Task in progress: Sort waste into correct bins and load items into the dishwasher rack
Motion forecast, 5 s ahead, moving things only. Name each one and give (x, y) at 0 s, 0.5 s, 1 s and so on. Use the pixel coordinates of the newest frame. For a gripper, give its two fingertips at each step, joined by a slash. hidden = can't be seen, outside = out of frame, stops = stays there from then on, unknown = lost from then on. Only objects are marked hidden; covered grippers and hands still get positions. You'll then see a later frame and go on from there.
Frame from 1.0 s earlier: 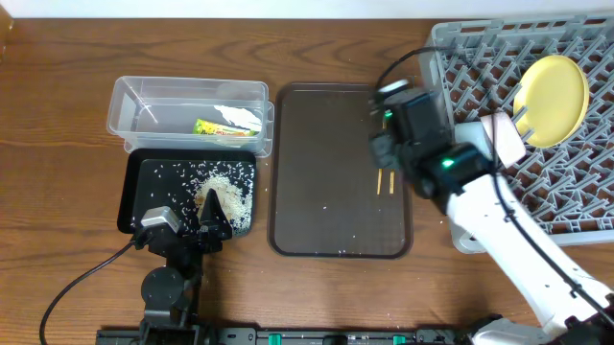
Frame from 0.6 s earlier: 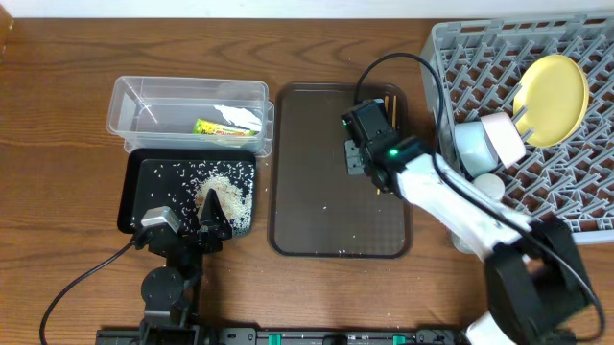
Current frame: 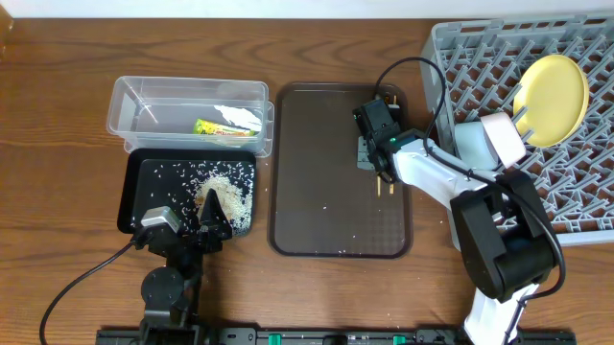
wooden chopstick: (383, 146) (445, 131) (507, 116) (533, 121) hidden (523, 139) stops
wooden chopstick: (393, 145) (393, 145) (393, 145) (393, 145) (393, 145) (411, 134) (454, 106) (498, 78) (522, 69) (517, 89) (512, 108)
robot's right gripper: (379, 152)/(379, 152) (404, 131)/(404, 131) (525, 107)/(525, 107) (524, 124)/(551, 121) (406, 133)/(424, 126) (382, 153)/(397, 153) (391, 164)/(391, 164) (442, 94)/(442, 94) (528, 105)/(528, 105) (515, 106)/(551, 102) (410, 159)/(460, 134)

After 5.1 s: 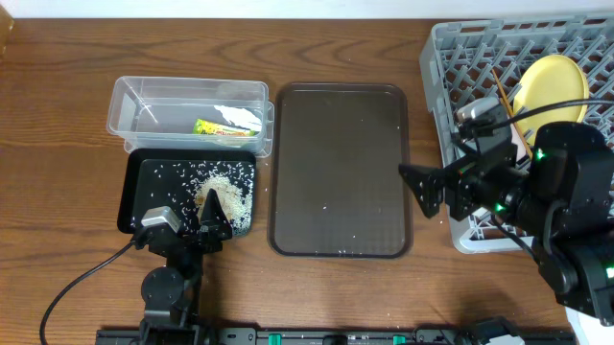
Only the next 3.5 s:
robot's right gripper: (402, 168)/(451, 141) (422, 213)/(472, 179) (405, 245)/(448, 208) (395, 240)/(435, 207) (394, 230)/(437, 197) stops

